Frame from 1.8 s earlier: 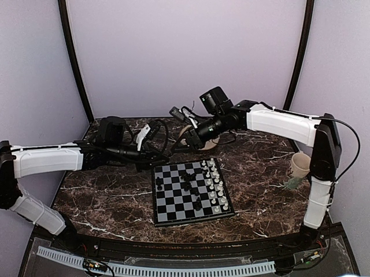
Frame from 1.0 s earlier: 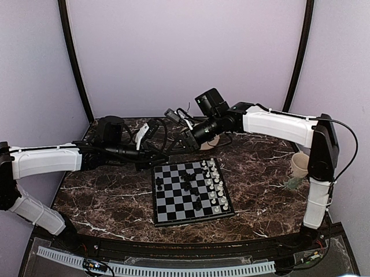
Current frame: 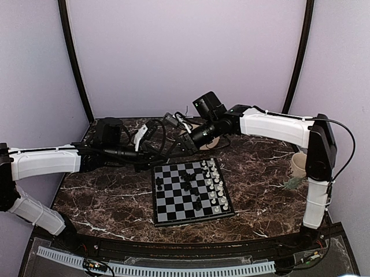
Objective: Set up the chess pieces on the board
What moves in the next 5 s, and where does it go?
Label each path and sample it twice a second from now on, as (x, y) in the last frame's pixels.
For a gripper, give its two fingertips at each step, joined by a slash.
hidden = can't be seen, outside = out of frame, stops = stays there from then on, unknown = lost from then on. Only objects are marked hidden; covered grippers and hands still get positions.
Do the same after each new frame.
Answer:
black chess pawn: (166, 158) (165, 155) (163, 174) (161, 194) (161, 200) stops
left gripper: (167, 158)/(166, 162) (162, 157)/(159, 162) (143, 139)/(140, 144) (138, 134)/(135, 139) (138, 133)/(135, 138) (138, 134)/(135, 139) (141, 136)/(137, 141) (150, 144)/(145, 149) (172, 155)/(162, 162) (178, 145)/(171, 154) (185, 164)/(178, 168)
right gripper: (165, 155)/(167, 158) (165, 153)/(166, 155) (162, 172)/(165, 174) (159, 193)/(163, 194) (159, 199)/(162, 200) (158, 200)/(163, 202) (162, 199)/(168, 200) (188, 185)/(196, 189) (223, 169)/(228, 172) (229, 161)/(235, 164) (229, 161)/(236, 165)

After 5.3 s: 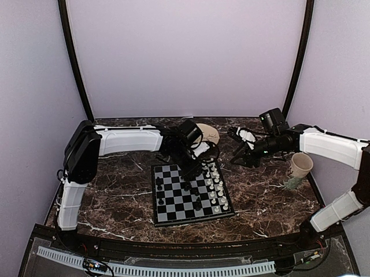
left gripper: (189, 177)/(183, 177) (190, 179)/(184, 180) (192, 181)/(185, 183) (193, 184)/(186, 186) (194, 186)/(187, 188) stops

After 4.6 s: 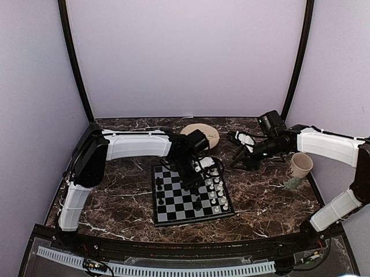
left gripper: (194, 187)/(187, 188) (194, 186)/(188, 188) (194, 186)/(188, 187) (194, 186)/(188, 187) (194, 185)/(188, 186) (194, 185)/(188, 186) (191, 179)/(186, 180) (193, 178)/(189, 180) (194, 178)/(192, 181) (195, 178)/(193, 181) (195, 175)/(194, 178)
right gripper: (230, 166)/(236, 168) (230, 166)/(236, 169) (230, 166)/(236, 169) (230, 167)/(236, 169) (230, 167)/(236, 170) (230, 167)/(236, 170) (226, 158)/(231, 161) (220, 160)/(225, 163) (214, 161)/(217, 164) (201, 168)/(204, 171) (195, 172)/(198, 174)

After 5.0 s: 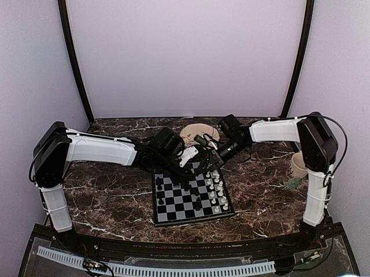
large black chess piece: (195, 175) (195, 175) (204, 157) (188, 184) (172, 212) (172, 214) stops
black chess pawn: (176, 182) (175, 181) (173, 180) hidden hidden hidden hidden (166, 181) stops
left gripper: (195, 175)/(194, 178) (195, 175)/(194, 178) (183, 162)/(179, 167) (168, 153)/(165, 157) (154, 145)/(152, 149) (154, 145)/(152, 149) (155, 146)/(153, 149) (159, 153)/(155, 156) (165, 160)/(161, 162) (172, 167)/(168, 168) (165, 165)/(160, 166)
right gripper: (195, 172)/(198, 174) (194, 173)/(197, 175) (203, 156)/(205, 158) (187, 183)/(190, 184) (170, 211)/(174, 211) (170, 213)/(174, 214) (170, 212)/(175, 213) (177, 183)/(183, 184) (186, 173)/(192, 175) (196, 172)/(202, 174) (199, 176)/(206, 178)

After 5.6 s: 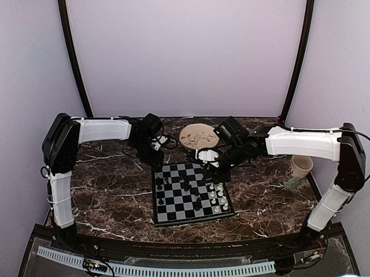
small black chess piece: (158, 181) (158, 181) (158, 181) (158, 181) (158, 181) (158, 181) (158, 181) (160, 178) (165, 170) (170, 164) (175, 163)
left gripper: (161, 169)/(156, 170) (162, 170)/(157, 170) (164, 170)/(158, 171) (162, 170)/(157, 170) (159, 172)/(154, 172) (157, 176)/(153, 176) (159, 179)/(155, 180) (161, 177)/(158, 178) (166, 169)/(163, 171) (171, 163)/(168, 166) (175, 163)/(173, 166)
right gripper: (202, 179)/(208, 182) (201, 179)/(208, 182) (201, 179)/(208, 182) (201, 180)/(208, 182) (201, 180)/(208, 183) (201, 180)/(208, 183) (201, 181)/(208, 184) (200, 173)/(206, 176) (198, 151)/(202, 154) (193, 134)/(195, 138) (177, 153)/(179, 157)

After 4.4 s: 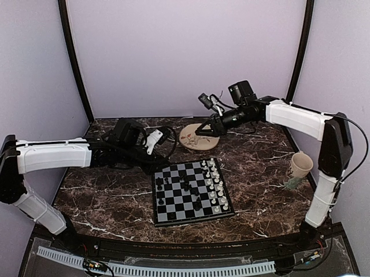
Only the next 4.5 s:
small black chess piece: (169, 164) (175, 163) (175, 163) (175, 163) (175, 163) (175, 165) (171, 184) (168, 201) (170, 203) (171, 205)
left gripper: (170, 163)/(168, 166) (175, 163)/(173, 166) (175, 163)/(173, 166) (175, 163)/(173, 166) (175, 162)/(172, 166) (168, 156)/(164, 160) (144, 128)/(140, 133) stops
right gripper: (195, 132)/(198, 135) (178, 152)/(179, 156) (176, 155)/(178, 159) (174, 159)/(176, 162) (174, 160)/(176, 163) (174, 163)/(176, 165) (169, 183)/(172, 185) (167, 199)/(170, 201) (168, 201)/(171, 203) (169, 203)/(173, 205)

